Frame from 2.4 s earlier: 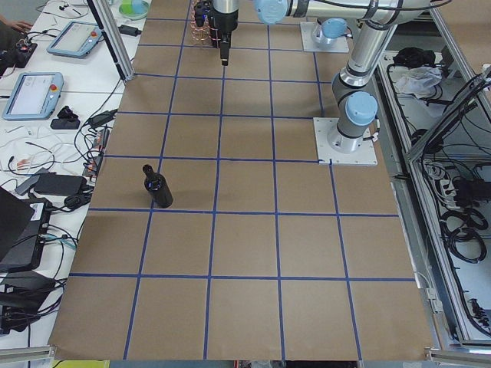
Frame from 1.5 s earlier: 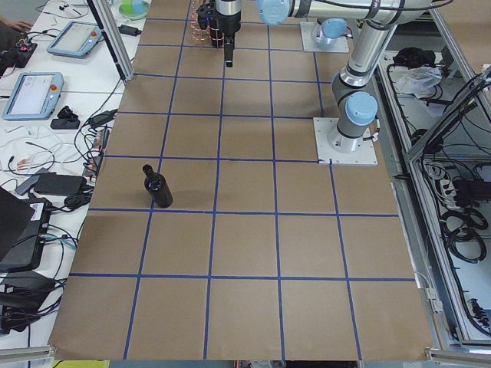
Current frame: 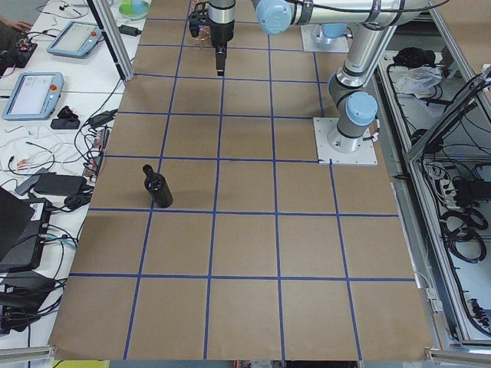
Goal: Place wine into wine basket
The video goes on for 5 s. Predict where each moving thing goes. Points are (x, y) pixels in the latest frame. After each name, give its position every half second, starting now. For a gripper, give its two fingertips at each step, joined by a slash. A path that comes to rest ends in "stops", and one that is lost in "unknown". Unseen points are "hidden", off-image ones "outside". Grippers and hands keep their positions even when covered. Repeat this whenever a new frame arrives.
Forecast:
robot's left gripper: (221, 75)/(222, 59) (201, 91)/(204, 73) (184, 123)/(189, 102) (163, 151)/(171, 130) (154, 167)/(161, 145) (151, 177)/(158, 155) (149, 182)/(156, 160) (147, 183)/(154, 161) (147, 182)/(153, 163) (148, 180)/(152, 168) (147, 180)/(151, 169)

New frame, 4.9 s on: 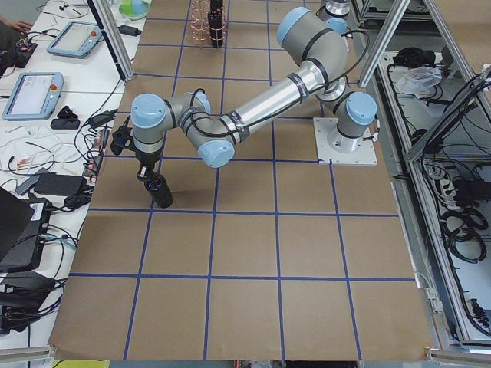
dark wine bottle: (158, 189) (159, 184) (163, 166) (173, 124) (188, 96) (204, 81) (211, 80) (218, 79) (223, 78) stops
robot's left gripper: (147, 180)/(151, 168) (148, 177)/(150, 169) (151, 158)/(154, 150) (160, 107)/(162, 100) (182, 79)/(183, 73) (199, 62)/(200, 56) (210, 60)/(210, 55) (215, 62)/(215, 57) stops

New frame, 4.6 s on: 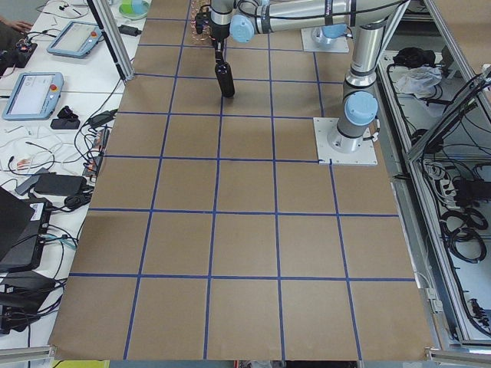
robot's left gripper: (218, 63)/(218, 58) (217, 63)/(217, 58) (216, 64)/(216, 59) (216, 65)/(217, 59) (219, 67)/(219, 53) (216, 55)/(217, 40) (209, 45)/(209, 28) (212, 64)/(213, 47) (215, 69)/(216, 52) stops
robot's right gripper: outside outside outside outside outside outside outside (214, 4)/outside (218, 35)/(219, 25) (221, 57)/(222, 46) (221, 65)/(222, 53)

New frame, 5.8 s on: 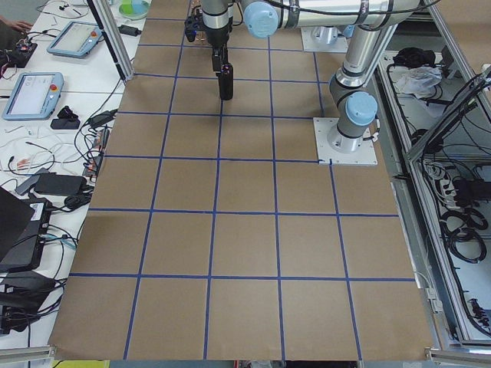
dark wine bottle: (225, 78) (228, 53) (231, 27) (233, 9) (233, 2) hidden hidden hidden hidden hidden hidden
robot's right gripper: (221, 61)/(221, 57) (219, 39)/(219, 35) (223, 4)/(223, 1) outside outside outside outside outside outside outside outside

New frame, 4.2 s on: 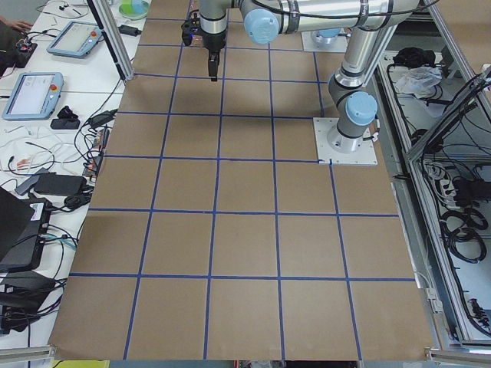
robot's left gripper: (215, 81)/(217, 64) (215, 82)/(217, 64) (219, 77)/(221, 60) (223, 65)/(224, 49) (228, 56)/(230, 40) (234, 56)/(235, 41) (235, 57)/(236, 41) (236, 58)/(237, 42) (236, 60)/(237, 44) (233, 60)/(233, 43) (235, 65)/(235, 49)

